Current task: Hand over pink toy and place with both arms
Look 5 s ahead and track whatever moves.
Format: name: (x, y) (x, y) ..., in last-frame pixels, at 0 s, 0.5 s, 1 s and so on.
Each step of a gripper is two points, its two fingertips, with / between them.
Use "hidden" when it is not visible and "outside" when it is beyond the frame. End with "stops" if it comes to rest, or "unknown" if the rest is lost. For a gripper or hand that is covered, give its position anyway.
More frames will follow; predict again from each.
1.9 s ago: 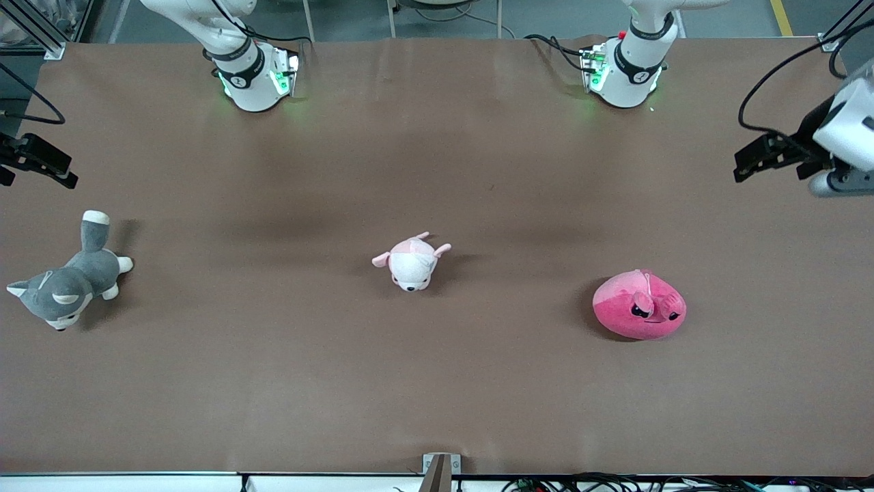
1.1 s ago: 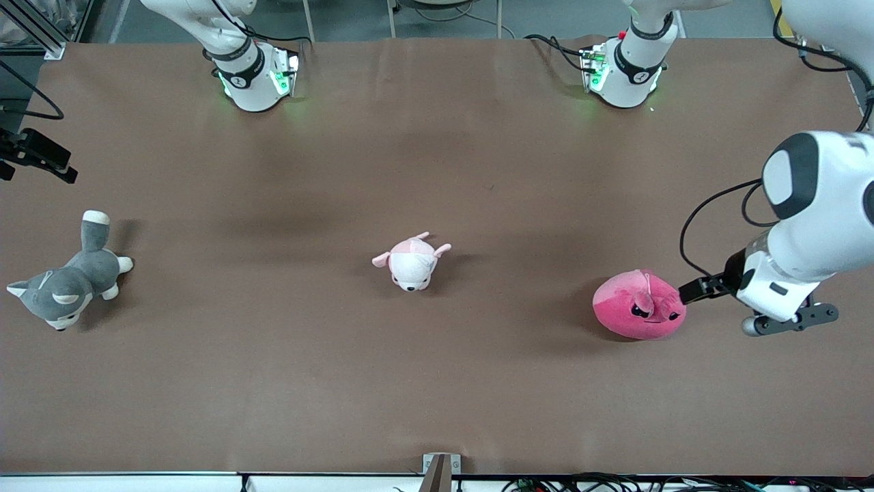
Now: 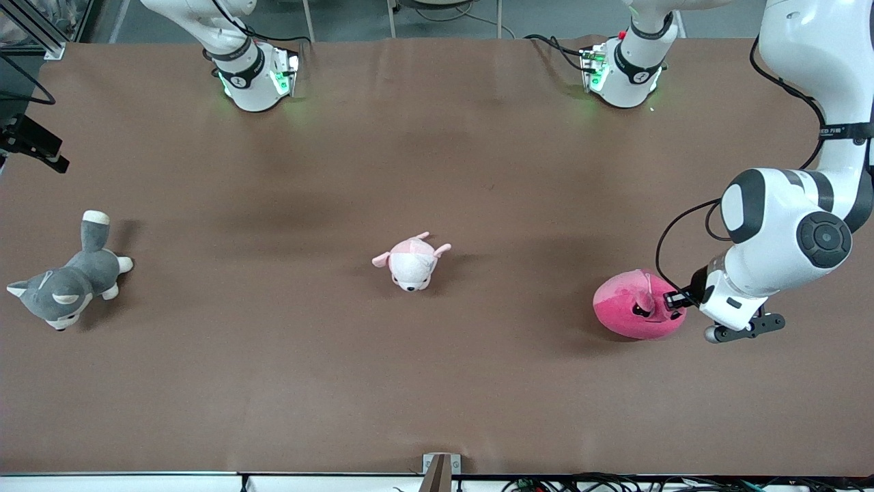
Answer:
bright pink round plush toy: (639, 305) (611, 289) (564, 262) (517, 235) (434, 210) (378, 202) (355, 204) (351, 205) (351, 206) (353, 207) (339, 212)
robot's left gripper: (669, 306)/(679, 304) (673, 294)/(677, 293) (634, 265)/(638, 264) (538, 214)/(543, 213) (445, 184)/(449, 182) (383, 177)/(388, 176) (357, 179)/(361, 177) (355, 180)/(358, 178) (355, 181)/(359, 179) (355, 182)/(359, 180) (349, 188)/(371, 178)
robot's right gripper: (3, 165)/(63, 168) (6, 165)/(66, 168) (34, 163)/(88, 163) (92, 166)/(131, 157) (163, 177)/(195, 163) (231, 198)/(262, 182) (283, 198)/(315, 182) (294, 199)/(326, 184) (300, 197)/(329, 183) (313, 193)/(328, 186) (319, 188)/(324, 186)

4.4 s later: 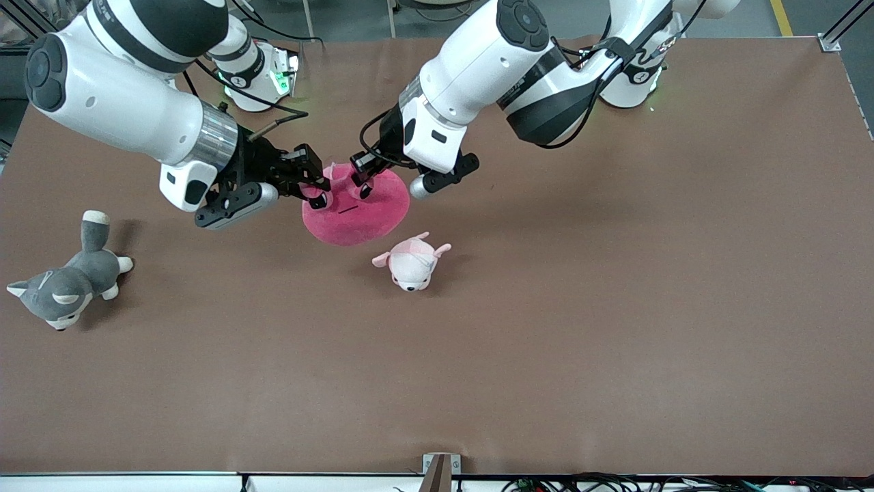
bright pink round plush toy: (355, 206) (341, 211) (325, 217) (283, 240) (240, 263) (228, 271) (240, 268) (247, 267) (250, 268) (242, 269) (242, 269)
robot's left gripper: (355, 181)/(359, 180) (351, 186)/(367, 178) (392, 228)/(429, 207) (537, 271)/(575, 247) (658, 267)/(707, 253) (700, 234)/(757, 229) (703, 183)/(759, 178) (713, 164)/(770, 161) stops
robot's right gripper: (310, 194)/(329, 185) (320, 189)/(324, 187) (287, 199)/(291, 197) (228, 229)/(232, 229) (199, 253)/(203, 253) (197, 262)/(200, 262) (206, 257)/(209, 257) (217, 259)/(219, 259) (211, 262)/(219, 261) (138, 274)/(164, 269) (66, 257)/(114, 250)

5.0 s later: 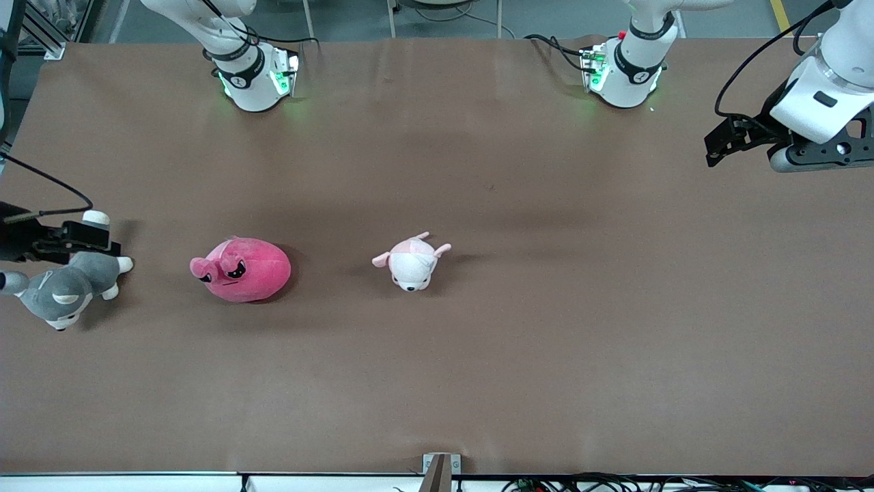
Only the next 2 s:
robot's right gripper: (69, 258)/(116, 251) (13, 219)/(72, 218) (29, 192)/(87, 191) stops

